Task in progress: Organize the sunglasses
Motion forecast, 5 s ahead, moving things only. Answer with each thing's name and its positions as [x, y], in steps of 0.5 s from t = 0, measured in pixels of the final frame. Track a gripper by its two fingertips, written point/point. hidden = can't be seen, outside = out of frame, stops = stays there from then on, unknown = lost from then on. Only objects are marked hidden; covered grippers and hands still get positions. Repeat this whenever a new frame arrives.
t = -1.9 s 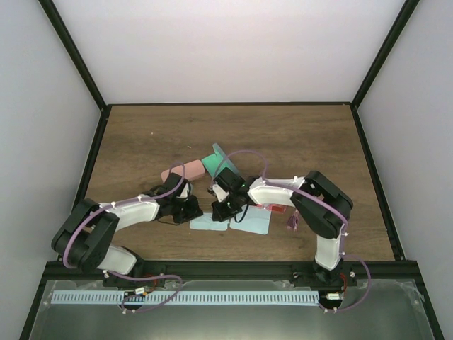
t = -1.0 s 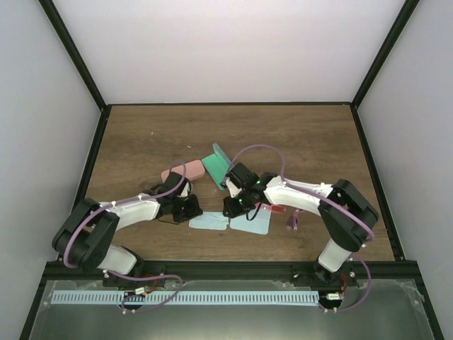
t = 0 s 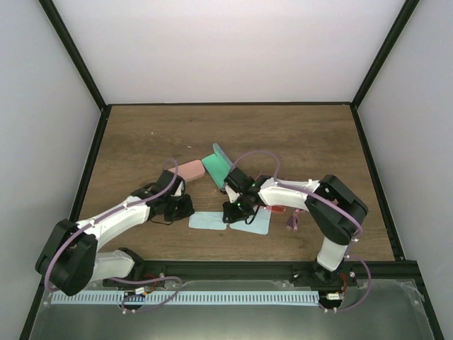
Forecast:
robot's left gripper: [194, 212]/[194, 212] [194, 217]/[194, 217] [193, 219]/[193, 219] [185, 220]/[198, 216] [189, 218]/[192, 217] [191, 217]/[191, 217] [190, 215]/[190, 215] [199, 204]/[199, 204] [201, 209]/[201, 209] stops

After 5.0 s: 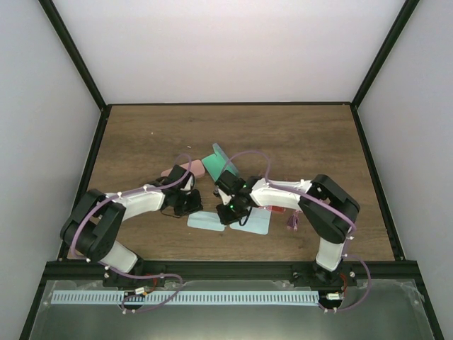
robot's left gripper: [203, 209]/[203, 209] [203, 208]/[203, 208] [204, 208]/[204, 208] [205, 208]/[205, 208] [205, 208]/[205, 208] [206, 207]/[206, 207] [206, 207]/[206, 207] [206, 207]/[206, 207] [197, 199]/[200, 198] [183, 212]/[195, 210] [186, 216]/[197, 215]
robot's right gripper: [222, 222]/[223, 222] [220, 225]/[221, 225] [218, 229]/[220, 228] [220, 228]/[220, 228] [218, 231]/[218, 231] [215, 233]/[216, 233] [214, 237]/[216, 236] [209, 240]/[213, 237] [215, 224]/[221, 221] [215, 214]/[222, 212] [217, 213]/[225, 212]

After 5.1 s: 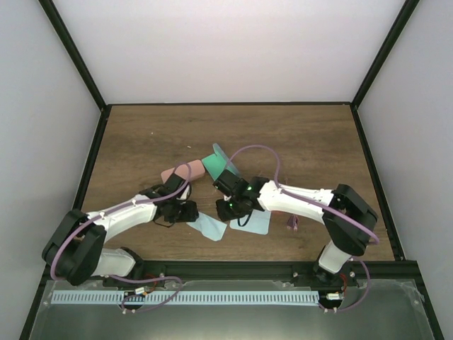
folded light blue cloth: [207, 225] [208, 225] [211, 225] [208, 222] [201, 220] [200, 220] [200, 220] [200, 216] [207, 200] [215, 184] [220, 174]
robot's left gripper: [187, 217]/[199, 216] [192, 219]/[199, 218] [197, 218]/[197, 218] [189, 213]/[189, 213] [183, 214]/[183, 214] [183, 214]/[183, 214] [184, 213]/[184, 213] [186, 208]/[186, 208] [196, 185]/[196, 185] [208, 167]/[208, 167] [211, 159]/[211, 159]
robot's right gripper: [219, 215]/[226, 213] [222, 217]/[230, 215] [221, 217]/[229, 215] [217, 216]/[227, 214] [212, 221]/[223, 219] [208, 224]/[219, 221] [209, 226]/[213, 225] [211, 222]/[211, 222] [216, 207]/[216, 207] [220, 185]/[220, 185] [228, 180]/[229, 180]

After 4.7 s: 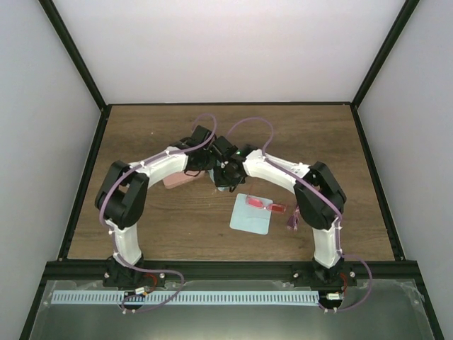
robot's left gripper: [210, 163]/[210, 163] [211, 158]/[211, 158] [211, 159]/[211, 159] [211, 158]/[211, 158] [209, 159]/[214, 158] [210, 159]/[211, 159] [209, 163]/[209, 163] [204, 150]/[204, 150] [209, 151]/[209, 151] [236, 162]/[244, 163] [251, 188]/[254, 189]
robot's right gripper: [223, 182]/[223, 182] [229, 179]/[229, 179] [227, 178]/[227, 178] [228, 181]/[228, 181] [225, 181]/[229, 181] [220, 178]/[230, 177] [219, 176]/[229, 176] [227, 166]/[230, 167] [249, 168]/[249, 168] [281, 186]/[293, 191] [290, 187]/[301, 193]

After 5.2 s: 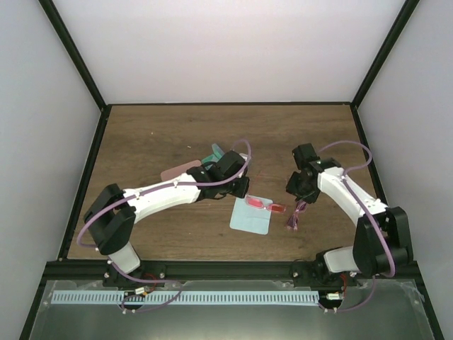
folded light blue cloth: [220, 171] [220, 171] [220, 171] [221, 171] [221, 171] [221, 171] [223, 173] [227, 176] [231, 178] stops
open green glasses case: [221, 166] [221, 166] [221, 167] [222, 167] [223, 167] [222, 167] [223, 168] [228, 172] [231, 174] stops
closed pink glasses case: [183, 174] [183, 174] [182, 175] [180, 177] [176, 179] stops
robot's left gripper: [246, 184]/[247, 185] [184, 133]/[197, 131] [198, 140]/[208, 139] [202, 160]/[212, 159] [198, 173]/[209, 173] [197, 162]/[203, 161] [204, 154]/[204, 154] [211, 164]/[211, 164] [207, 180]/[207, 180] [204, 167]/[208, 166] [221, 185]/[230, 185]
robot's right gripper: [292, 191]/[302, 196] [280, 176]/[286, 180] [274, 170]/[280, 174] [275, 178]/[281, 181] [273, 179]/[279, 182] [273, 184]/[280, 188] [273, 185]/[280, 189] [273, 187]/[280, 190] [272, 186]/[279, 189] [285, 186]/[297, 192] [284, 188]/[292, 191]

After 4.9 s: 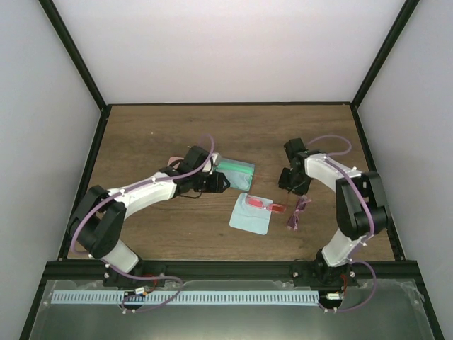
red sunglasses: [267, 203] [267, 201] [268, 190] [269, 188] [269, 189] [269, 188] [267, 185] [266, 183] stops
robot's left gripper: [221, 185]/[230, 185] [251, 198]/[259, 201] [258, 196]/[266, 199] [261, 202]/[264, 204] [259, 197]/[259, 197] [263, 192]/[263, 192] stops
robot's right gripper: [284, 188]/[293, 191] [287, 188]/[288, 188] [298, 181]/[299, 181] [293, 179]/[301, 183] [307, 175]/[308, 175] [307, 180]/[307, 180] [298, 175]/[299, 175] [287, 171]/[291, 173] [284, 170]/[292, 174] [282, 173]/[287, 175] [284, 179]/[284, 179]

